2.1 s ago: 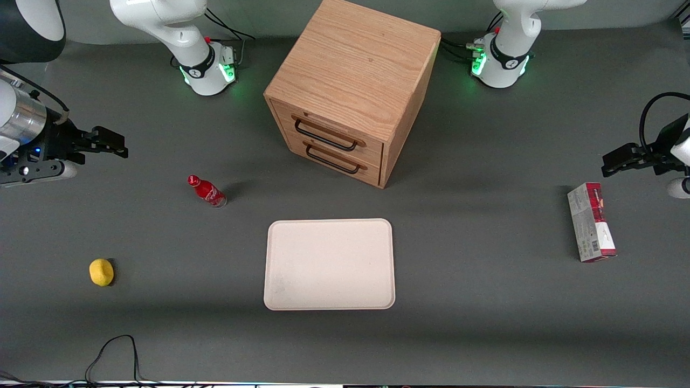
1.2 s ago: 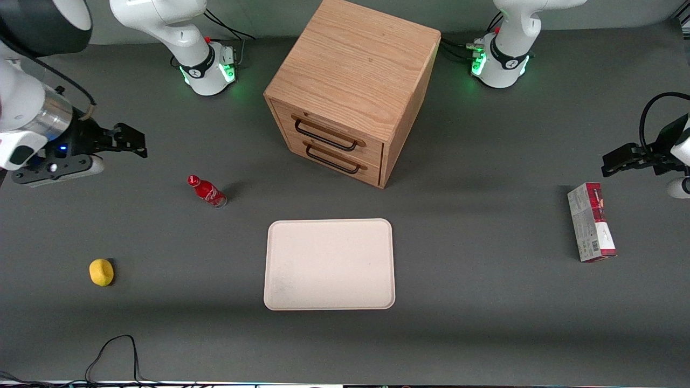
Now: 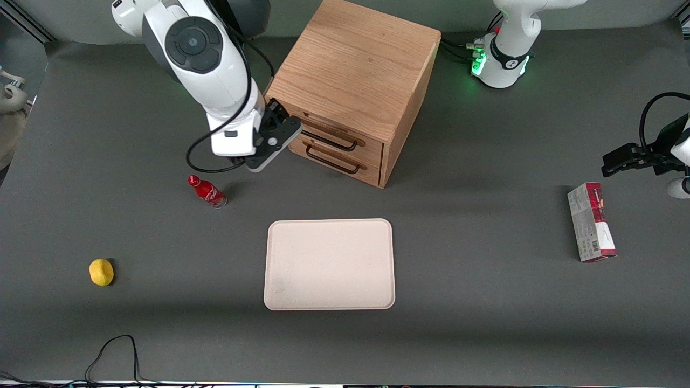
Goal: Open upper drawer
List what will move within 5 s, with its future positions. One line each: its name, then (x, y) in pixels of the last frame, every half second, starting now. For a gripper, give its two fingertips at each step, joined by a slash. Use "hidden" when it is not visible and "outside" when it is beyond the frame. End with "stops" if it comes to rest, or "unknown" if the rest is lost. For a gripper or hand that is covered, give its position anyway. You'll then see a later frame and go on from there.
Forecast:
upper wooden drawer with black handle: (348, 92) (348, 92) (348, 92) (348, 92) (348, 92) (348, 92) (348, 92) (348, 92) (347, 95) (342, 104) (338, 112)
gripper: (251, 159)/(279, 132) (288, 159)/(306, 127) (297, 164)/(310, 131) (303, 167)/(314, 135) (307, 167)/(318, 135) (313, 168)/(324, 136) (316, 169)/(327, 138) (318, 170)/(327, 139) (318, 174)/(328, 143) (318, 188)/(329, 156) (310, 197)/(322, 165)

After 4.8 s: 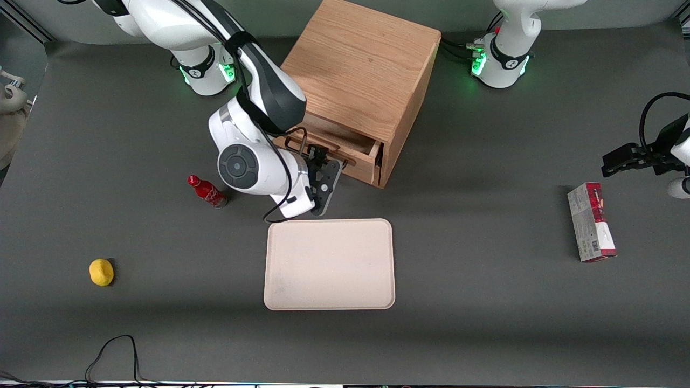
upper wooden drawer with black handle: (340, 109) (335, 118) (330, 127) (325, 136) (319, 147) (314, 158) (308, 168) (305, 174) stops
gripper: (314, 193)/(326, 162) (305, 201)/(317, 170) (296, 211)/(309, 180) (293, 224)/(307, 192) (282, 241)/(298, 210) (279, 249)/(296, 219) (270, 260)/(289, 230) (265, 266)/(285, 236) (260, 269)/(280, 238) (236, 257)/(257, 224) (163, 215)/(191, 185)

